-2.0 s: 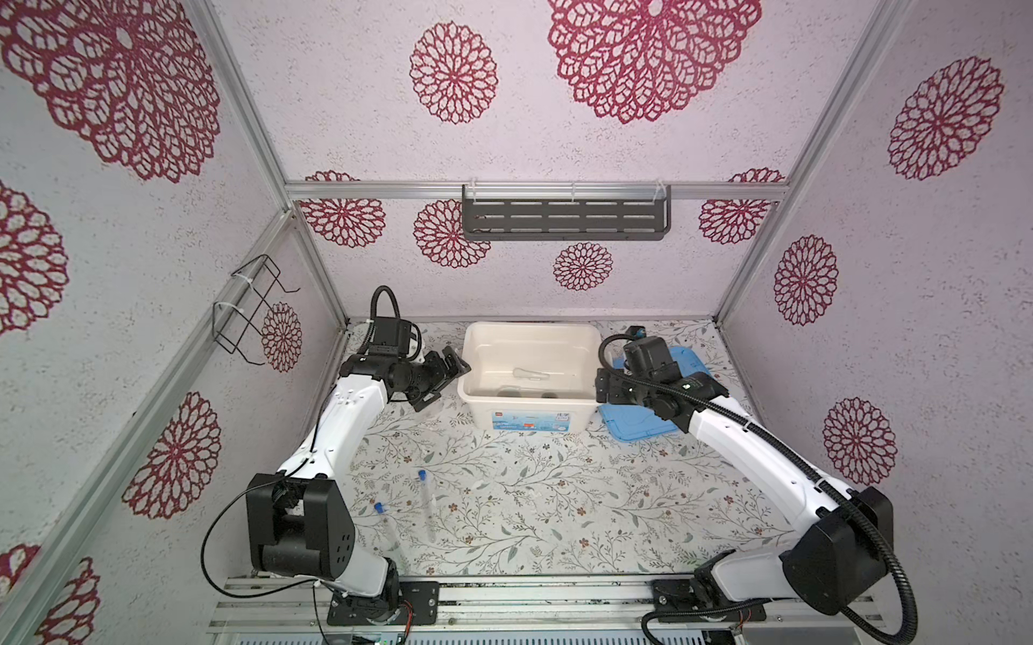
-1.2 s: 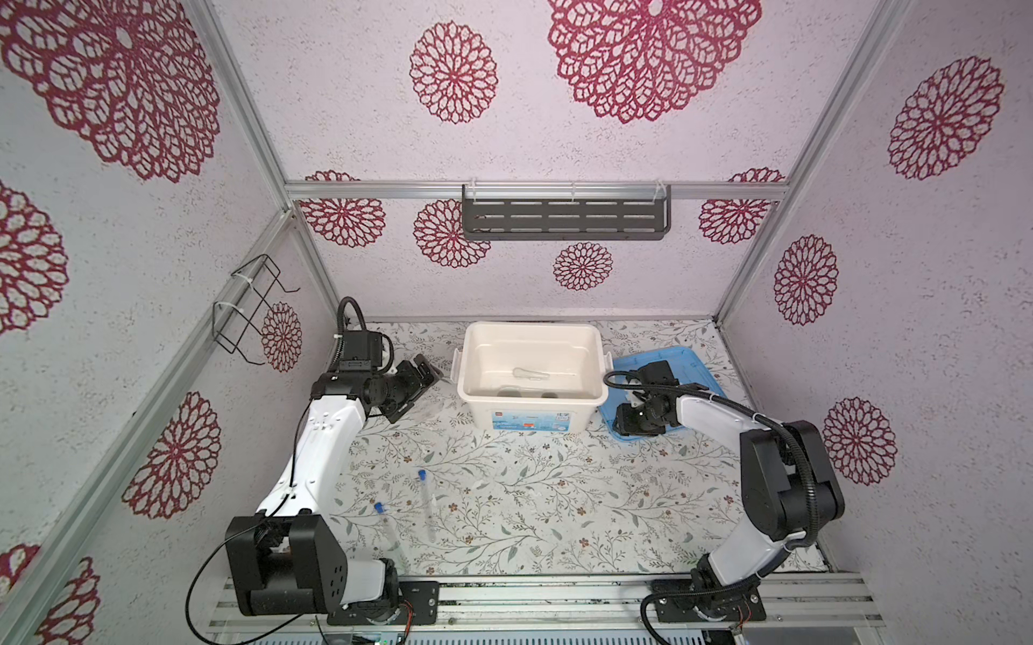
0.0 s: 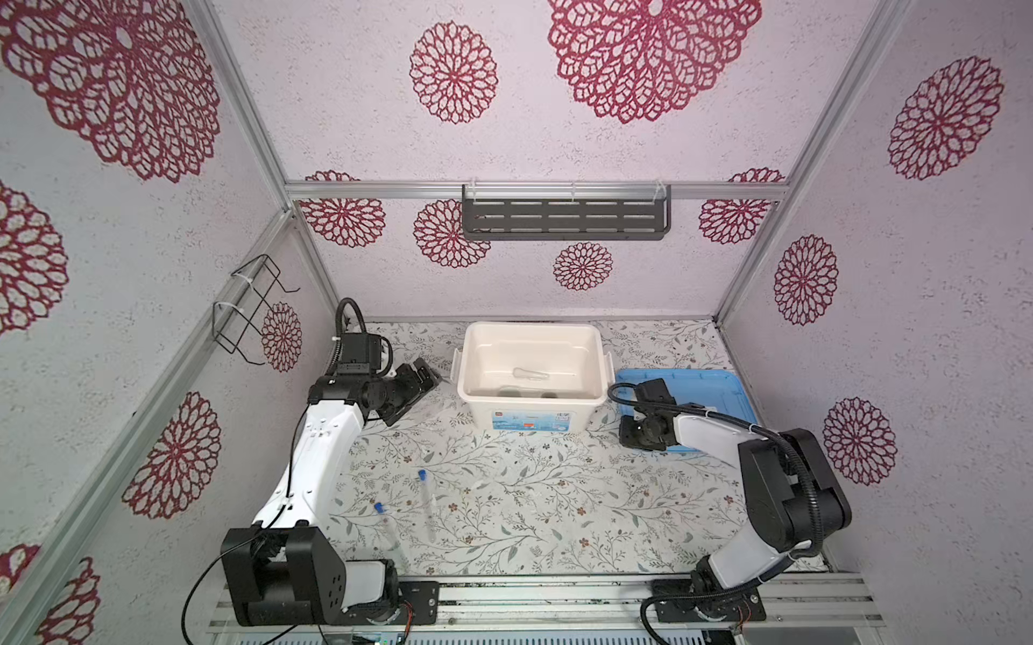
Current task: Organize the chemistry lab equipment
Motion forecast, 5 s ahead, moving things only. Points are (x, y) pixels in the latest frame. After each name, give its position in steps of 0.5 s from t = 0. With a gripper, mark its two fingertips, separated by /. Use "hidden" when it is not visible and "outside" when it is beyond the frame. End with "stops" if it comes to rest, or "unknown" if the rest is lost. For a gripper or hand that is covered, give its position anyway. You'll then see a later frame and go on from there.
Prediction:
blue plastic lid: (686, 410) (691, 410) (697, 416) (703, 420) (677, 403) (638, 368) (619, 360) (611, 356) (600, 355) (561, 310) (525, 277)
robot's left gripper: (411, 405)/(441, 378) (408, 408)/(439, 382) (396, 407)/(432, 385) (456, 392)/(492, 387) (533, 389)/(568, 402) (574, 379)/(608, 403) (580, 364)/(601, 378) (573, 360)/(581, 363) (554, 355)/(561, 357) (504, 324)/(510, 323) (448, 299)/(452, 296)
robot's right gripper: (624, 438)/(631, 440) (625, 431)/(629, 432) (629, 435)/(630, 436) (643, 412)/(644, 412) (636, 369)/(637, 370) (608, 342)/(609, 343) (593, 326)/(593, 327) (573, 325)/(574, 326) (561, 321)/(565, 335) (543, 343)/(565, 335) (620, 329)/(641, 330)

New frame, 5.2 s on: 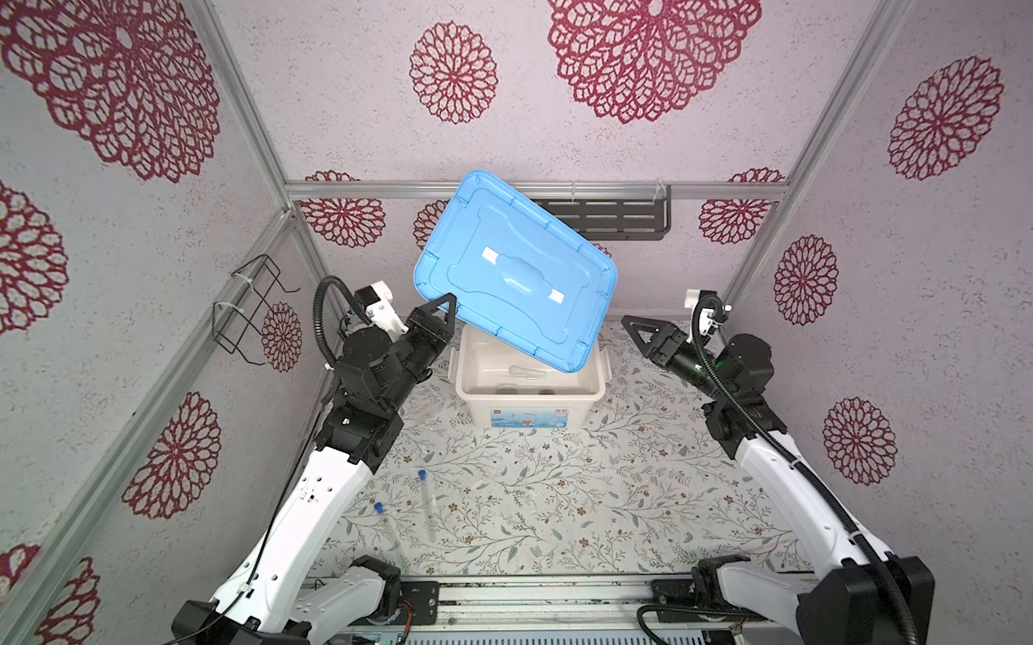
blue plastic lid: (515, 271) (538, 287) (539, 295) (550, 301) (552, 306) (518, 310) (509, 306) (516, 334) (522, 349) (526, 358) (528, 361)
robot's left gripper: (450, 300)/(453, 296) (466, 312)/(467, 308) (462, 323)/(462, 318) (438, 344)/(440, 320) (425, 339)/(440, 309) (418, 346)/(435, 316) (408, 346)/(423, 315) (406, 356)/(425, 326) (410, 376)/(430, 344) (414, 386)/(432, 353) (418, 389)/(441, 359)
robot's right gripper: (623, 319)/(631, 326) (619, 300)/(613, 309) (599, 308)/(597, 311) (598, 312)/(600, 313) (587, 304)/(591, 303) (554, 316)/(558, 311) (544, 318)/(546, 313) (533, 350)/(534, 345) (536, 403)/(534, 388) (553, 426)/(550, 400) (546, 400)/(556, 370)

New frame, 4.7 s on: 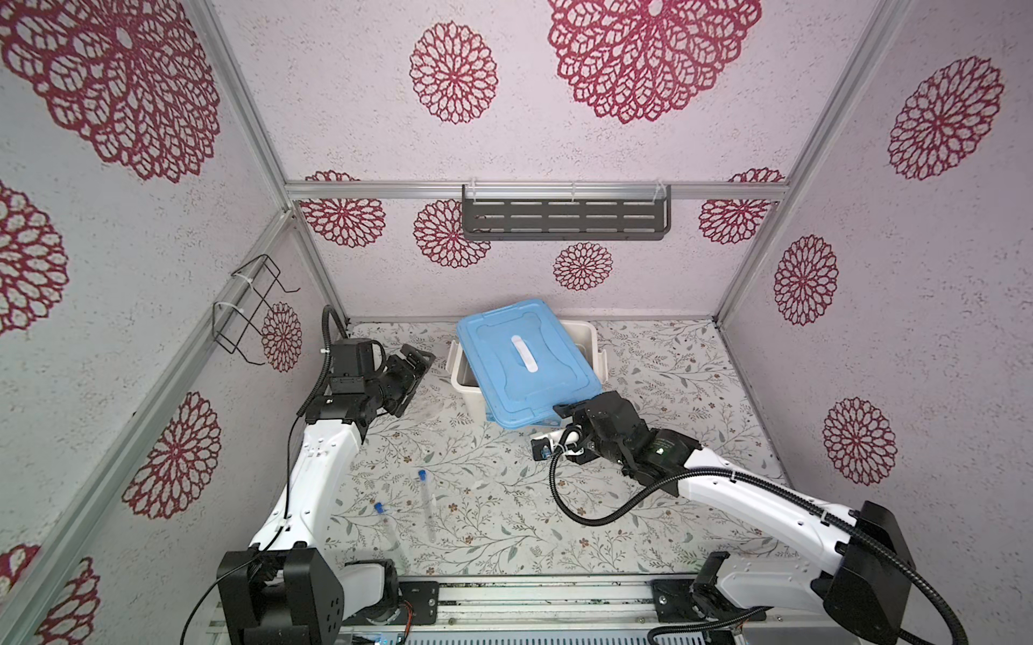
robot's left gripper: (414, 389)/(433, 357) (420, 383)/(447, 356) (413, 400)/(444, 374) (409, 405)/(442, 380) (407, 405)/(439, 379) (408, 403)/(438, 377) (415, 387)/(443, 361) (422, 386)/(448, 360) (436, 389)/(458, 367) (441, 388)/(462, 367) (437, 373)/(459, 347)
robot's right gripper: (558, 435)/(556, 408) (534, 345)/(554, 321) (517, 349)/(538, 340) (519, 357)/(534, 351) (520, 356)/(530, 352) (528, 357)/(533, 352) (530, 359)/(533, 351) (535, 355)/(535, 346) (526, 348)/(525, 335) (522, 343)/(531, 320) (603, 299)/(633, 307)

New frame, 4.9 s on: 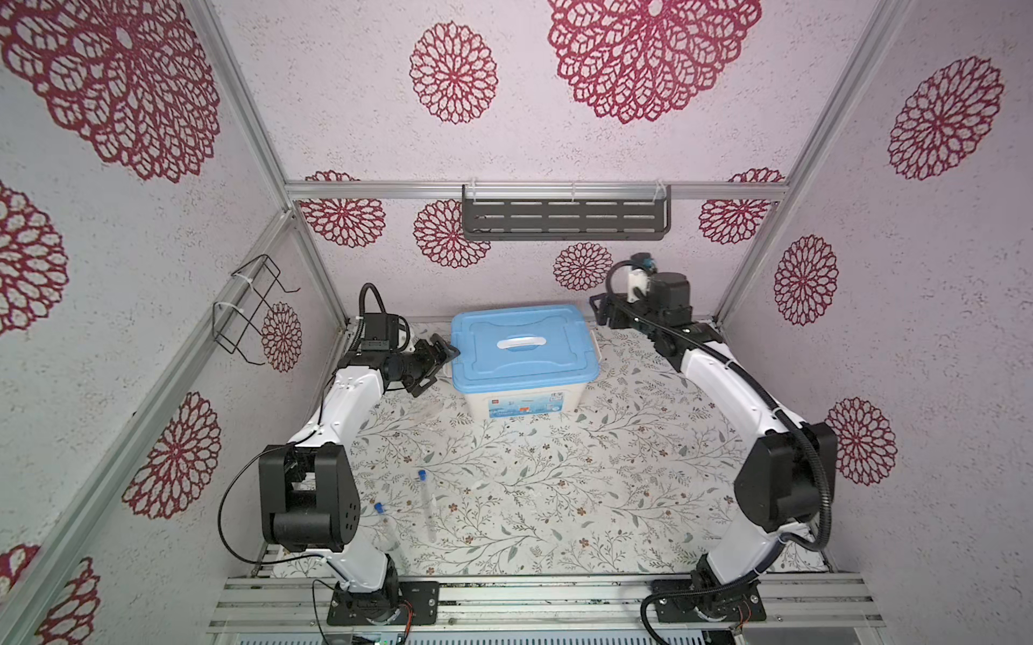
blue plastic lid: (523, 347) (523, 347) (528, 344) (529, 343) (531, 347) (542, 351) (554, 355) (558, 356) (562, 356) (570, 354) (602, 347)
white storage bin: (523, 366) (523, 366) (528, 362) (529, 361) (531, 365) (541, 368) (552, 372) (557, 374) (560, 374) (568, 372) (599, 365)
robot's left gripper: (436, 378)/(458, 352) (442, 370)/(462, 346) (458, 356)/(473, 343) (461, 356)/(479, 347) (459, 356)/(477, 350) (475, 359)/(495, 353) (487, 367)/(512, 355) (468, 362)/(493, 347) (386, 384)/(412, 357) (352, 407)/(385, 375) (356, 409)/(389, 378)
robot's right gripper: (589, 300)/(619, 299) (591, 329)/(611, 346) (586, 334)/(593, 350) (580, 343)/(597, 350) (577, 349)/(599, 346) (594, 359)/(618, 353) (613, 369)/(644, 362) (560, 368)/(594, 359) (475, 383)/(516, 370) (487, 374)/(523, 357) (549, 364)/(584, 350)

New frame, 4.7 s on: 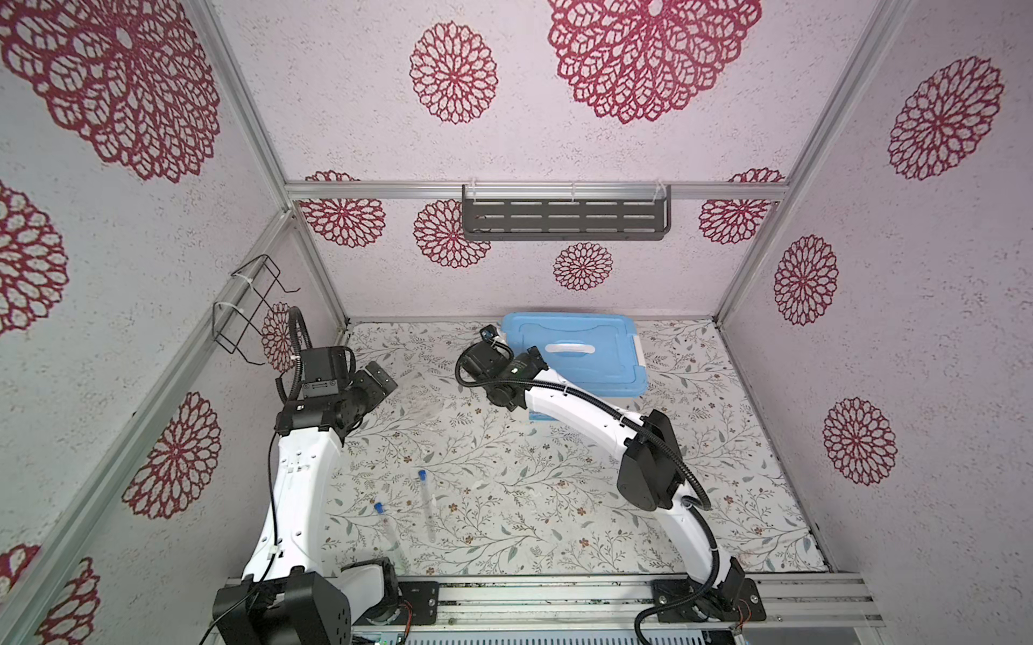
blue plastic lid: (573, 353) (621, 343) (670, 333) stops
white storage bin: (571, 371) (617, 361) (662, 350) stops
clear test tube rack: (429, 408) (429, 408) (429, 408) (429, 408) (429, 408) (429, 408) (436, 413) (442, 409) (449, 405) (449, 405) (481, 429)
robot's left gripper: (354, 410)/(387, 378) (356, 410)/(390, 379) (360, 415)/(392, 383) (372, 427)/(402, 398) (399, 417)/(434, 396) (407, 417)/(441, 400) (419, 424)/(448, 411) (423, 430)/(459, 417) (427, 416)/(459, 399) (428, 414)/(452, 397) (460, 438)/(488, 427)
robot's right gripper: (504, 373)/(539, 356) (581, 360)/(617, 349) (609, 357)/(648, 349) (543, 348)/(584, 333) (521, 382)/(558, 368) (523, 378)/(561, 365) (526, 374)/(564, 359) (527, 372)/(565, 358) stops

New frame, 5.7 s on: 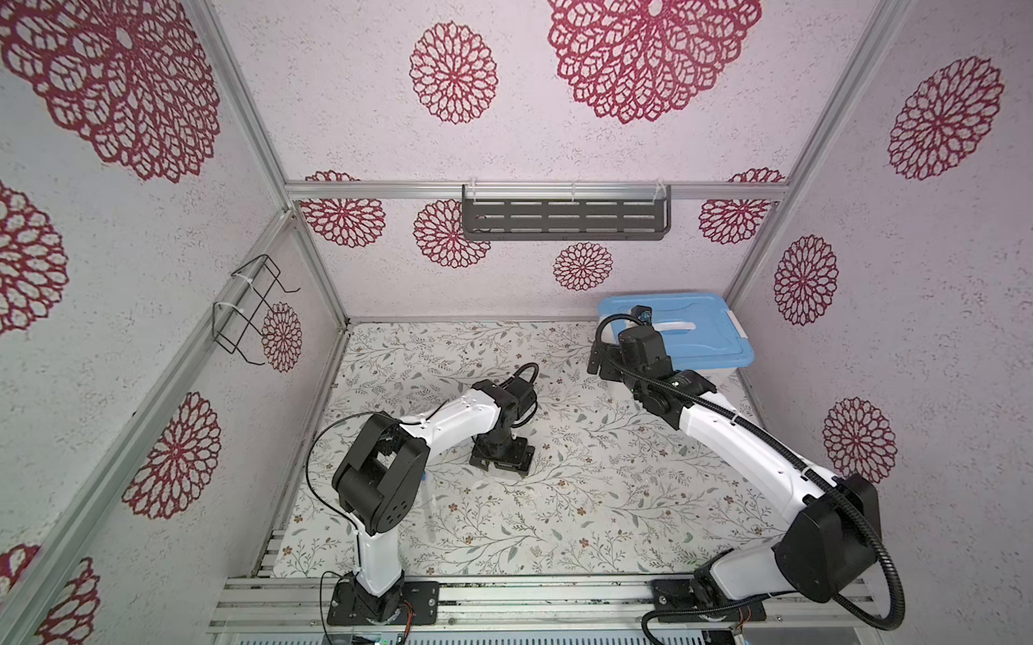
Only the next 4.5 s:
blue-capped test tube: (426, 501) (426, 501) (426, 501) (427, 501) (433, 501) (440, 500) (444, 486) (467, 458) (491, 431) (495, 427)
robot's left gripper: (490, 470)/(525, 477) (472, 441)/(511, 441) (419, 482)/(453, 467) (413, 488)/(437, 477) (423, 482)/(436, 477) (427, 480)/(435, 477) (433, 457)/(441, 453) (467, 408)/(474, 405) (478, 399)/(485, 396) (483, 394)/(489, 391)
robot's right gripper: (592, 349)/(633, 356) (577, 352)/(612, 352) (552, 367)/(587, 363) (552, 366)/(588, 362) (553, 363)/(590, 362) (546, 375)/(581, 376) (525, 403)/(557, 403) (490, 418)/(510, 412) (477, 418)/(487, 415) (475, 413)/(481, 410)

